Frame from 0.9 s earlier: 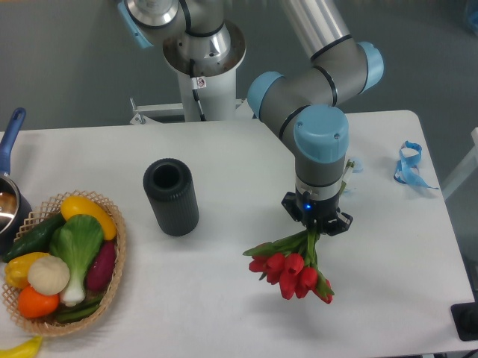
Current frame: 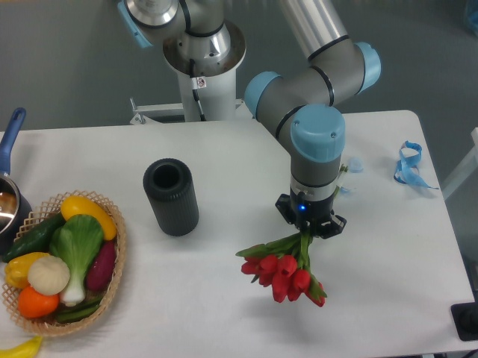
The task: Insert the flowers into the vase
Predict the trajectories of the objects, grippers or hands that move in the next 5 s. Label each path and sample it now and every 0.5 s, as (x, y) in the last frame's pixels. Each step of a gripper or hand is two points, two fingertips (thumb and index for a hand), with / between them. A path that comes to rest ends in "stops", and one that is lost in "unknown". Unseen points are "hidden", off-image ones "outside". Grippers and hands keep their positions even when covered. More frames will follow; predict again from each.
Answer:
red tulip bouquet: (292, 260) (263, 274) (224, 267) (165, 213) (151, 131) (147, 92) (143, 89) (142, 94) (156, 109) (170, 125) (173, 144)
gripper: (308, 236)/(307, 235) (282, 252)/(280, 252) (240, 265)/(238, 264) (176, 240)/(174, 238) (147, 167)/(145, 165) (144, 135)/(142, 133) (138, 130)/(135, 127) (137, 135)/(134, 132) (158, 145)/(152, 140) (169, 163)/(162, 157) (175, 176)/(163, 164)

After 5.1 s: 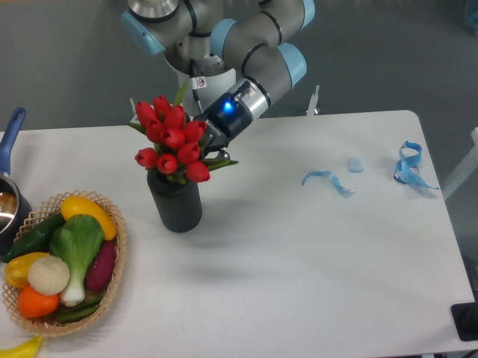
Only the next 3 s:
red tulip bouquet: (174, 148) (170, 157) (168, 161) (176, 164) (188, 171) (166, 207) (164, 268)
dark ribbed cylindrical vase: (175, 195) (175, 195) (175, 194) (178, 194) (185, 199) (184, 233) (184, 277)
human hand: outside outside (164, 283)/(144, 267) (183, 239)/(149, 216) (203, 217)/(163, 188) (201, 254)/(158, 230) (200, 306)/(164, 283)
gripper: (175, 178)/(161, 163) (183, 181)/(157, 154) (187, 182)/(157, 151) (207, 184)/(175, 155) (240, 182)/(204, 156) (252, 177)/(215, 156) (312, 173)/(273, 159)

